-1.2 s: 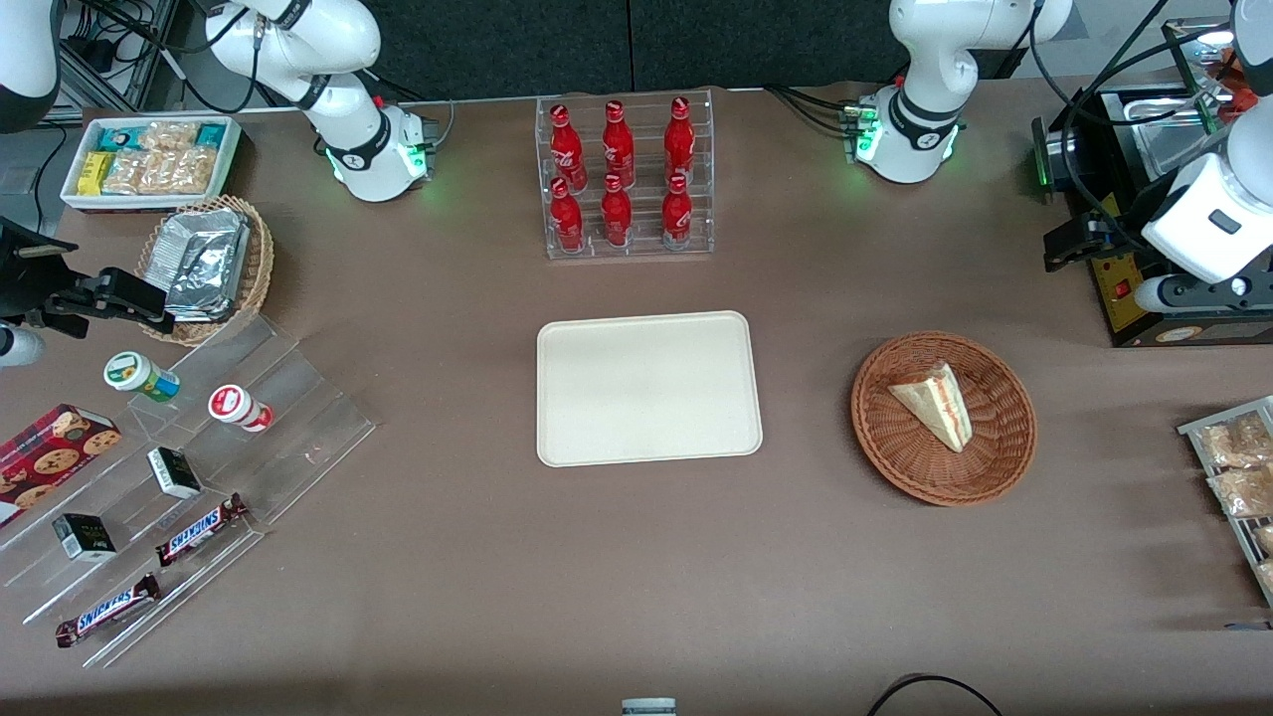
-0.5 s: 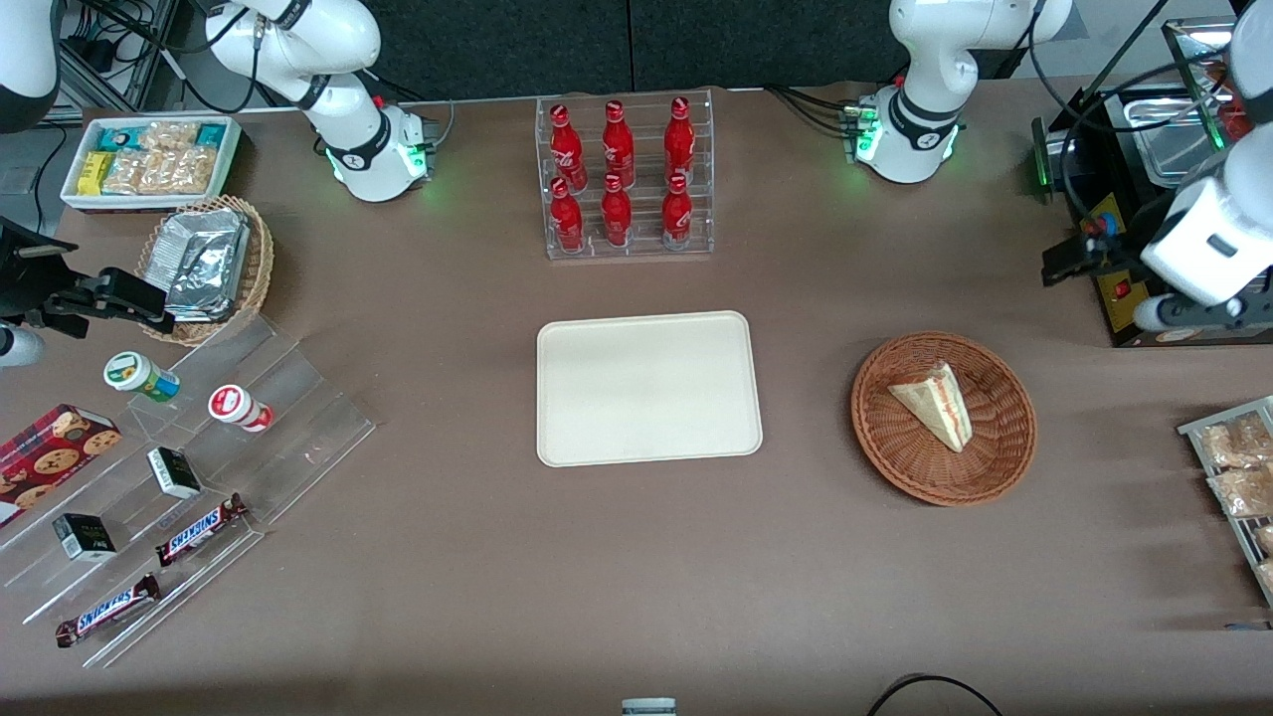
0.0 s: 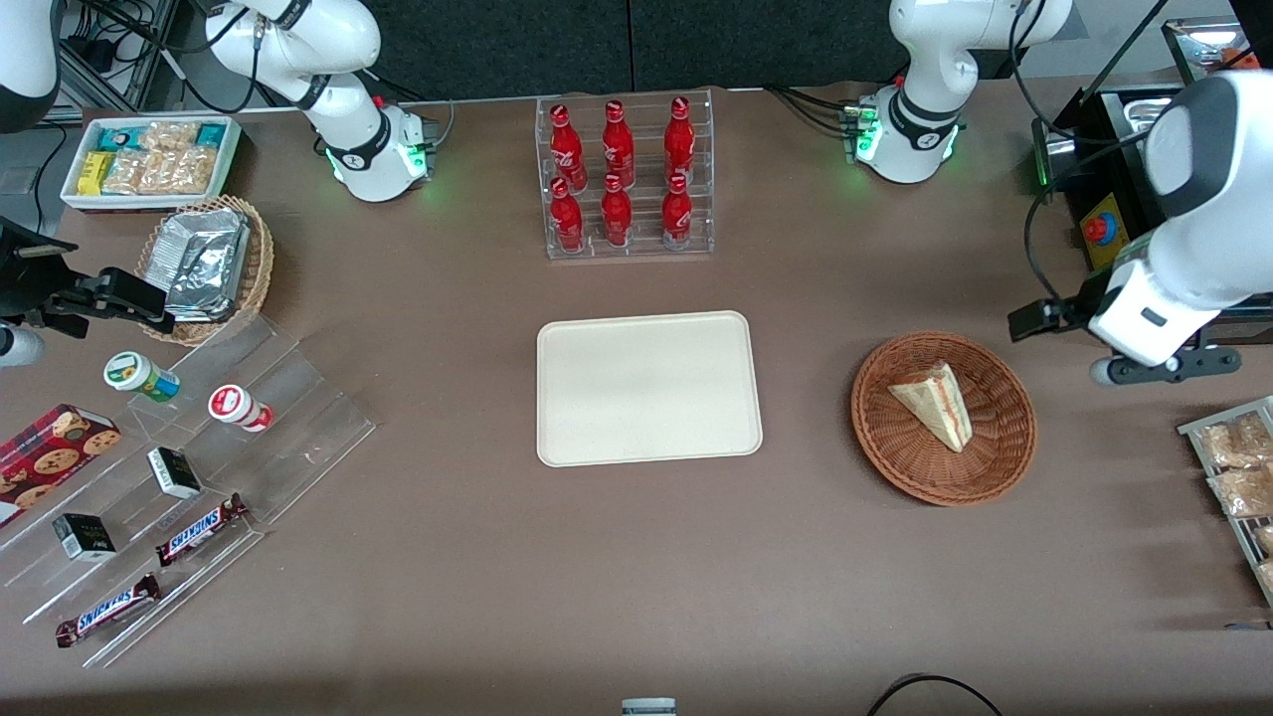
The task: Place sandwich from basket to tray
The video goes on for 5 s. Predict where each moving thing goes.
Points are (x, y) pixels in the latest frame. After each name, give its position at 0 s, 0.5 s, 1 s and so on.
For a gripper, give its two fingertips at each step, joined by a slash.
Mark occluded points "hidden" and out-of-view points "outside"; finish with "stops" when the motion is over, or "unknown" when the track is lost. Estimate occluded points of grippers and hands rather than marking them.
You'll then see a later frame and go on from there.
triangular sandwich: (937, 404) (937, 404) (937, 404) (937, 404) (937, 404) (922, 395) (859, 387) (755, 384) (650, 382) stops
gripper: (1015, 336)/(1084, 327) (978, 385)/(1028, 359) (943, 398)/(987, 371) (919, 405)/(962, 381) (924, 397)/(943, 386) (935, 376)/(946, 372) (833, 355)/(844, 354) (701, 346)/(710, 346) (648, 359)/(657, 360) stops

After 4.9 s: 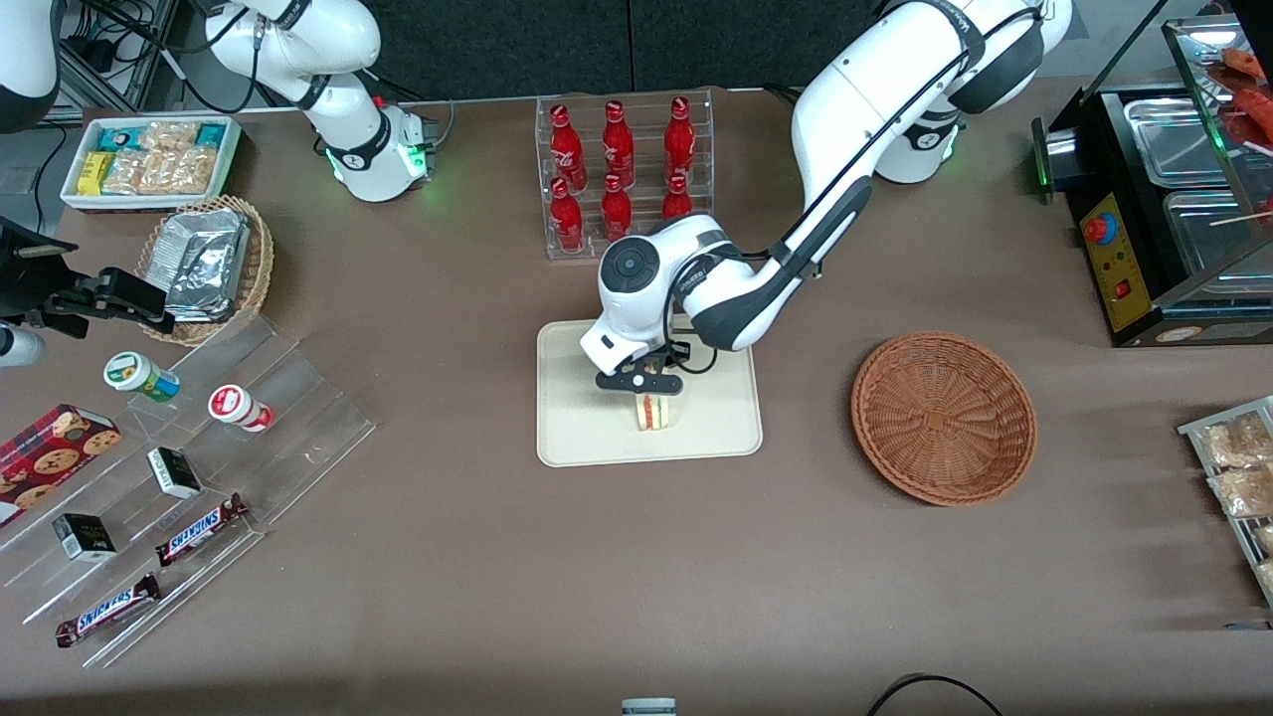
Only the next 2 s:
gripper: (647, 369)/(656, 369) (636, 365)/(660, 366) (634, 368)/(689, 364) (749, 369)/(814, 348) (858, 353)/(930, 335)

